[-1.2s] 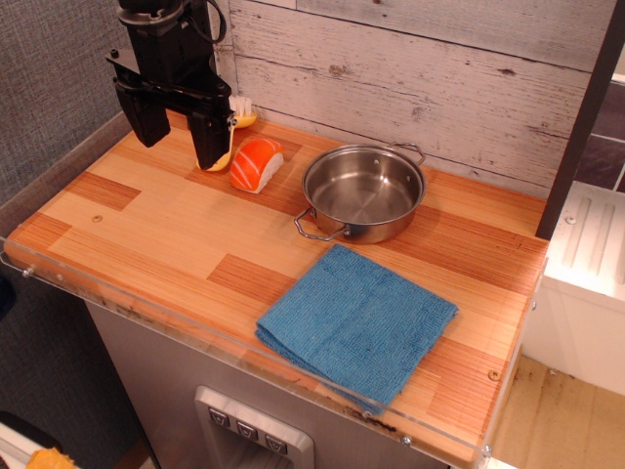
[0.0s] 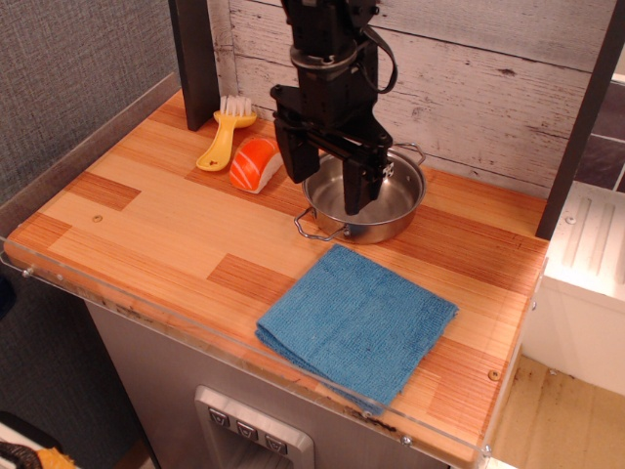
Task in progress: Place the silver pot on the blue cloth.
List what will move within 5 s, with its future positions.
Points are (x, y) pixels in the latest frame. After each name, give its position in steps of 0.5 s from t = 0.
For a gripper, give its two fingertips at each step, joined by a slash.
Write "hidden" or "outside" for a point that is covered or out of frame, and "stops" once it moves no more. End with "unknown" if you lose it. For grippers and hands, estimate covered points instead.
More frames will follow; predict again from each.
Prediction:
silver pot: (363, 193) (362, 192) (361, 191) (346, 182) (321, 167) (300, 204) (302, 259) (331, 287) (342, 299) (345, 304) (345, 304)
black robot gripper: (302, 179)/(355, 211) (333, 195)/(372, 222) (364, 212)/(389, 234) (364, 205)/(381, 223) (343, 183)/(358, 199) (320, 225)/(332, 242) (318, 292)/(329, 312) (344, 328)/(356, 348) (352, 339)/(364, 365) (336, 314)/(357, 351) (254, 172)/(303, 213)

